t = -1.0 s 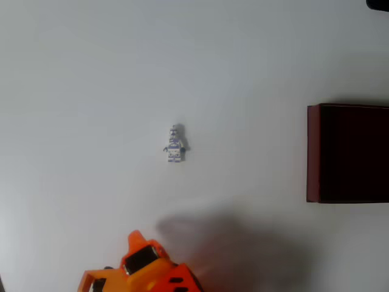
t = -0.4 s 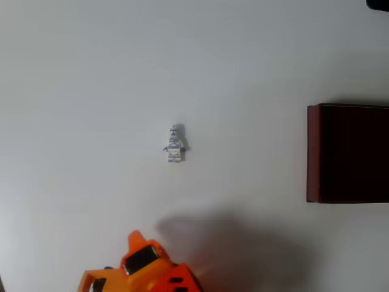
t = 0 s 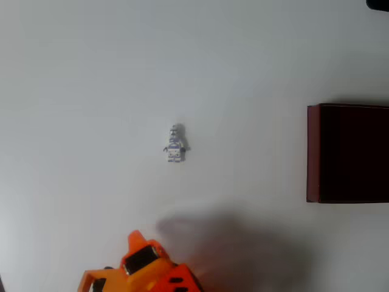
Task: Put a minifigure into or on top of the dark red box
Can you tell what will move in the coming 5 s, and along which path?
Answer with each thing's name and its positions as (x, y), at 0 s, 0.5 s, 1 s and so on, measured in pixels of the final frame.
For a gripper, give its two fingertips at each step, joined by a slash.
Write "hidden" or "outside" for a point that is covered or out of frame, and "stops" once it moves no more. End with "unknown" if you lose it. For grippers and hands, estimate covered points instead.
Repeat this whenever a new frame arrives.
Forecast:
orange robot gripper: (136, 231)/(132, 234) (136, 231)/(132, 234) (145, 226)/(131, 241) (160, 212)/(132, 237) (178, 183)/(145, 197) (193, 164)/(161, 172) (193, 158)/(164, 163) (191, 151)/(164, 154) (187, 144)/(162, 147) (187, 141)/(166, 143) (182, 137)/(164, 138)

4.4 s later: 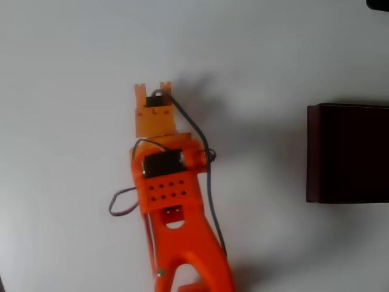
orange robot gripper: (188, 142)/(167, 145) (183, 138)/(165, 140) (179, 134)/(163, 134) (174, 130)/(162, 129) (190, 132)/(179, 134) (219, 140)/(207, 143) (295, 168)/(281, 171) (340, 193)/(326, 195) (261, 199)/(252, 203) (182, 206)/(178, 210) (139, 212)/(136, 216)

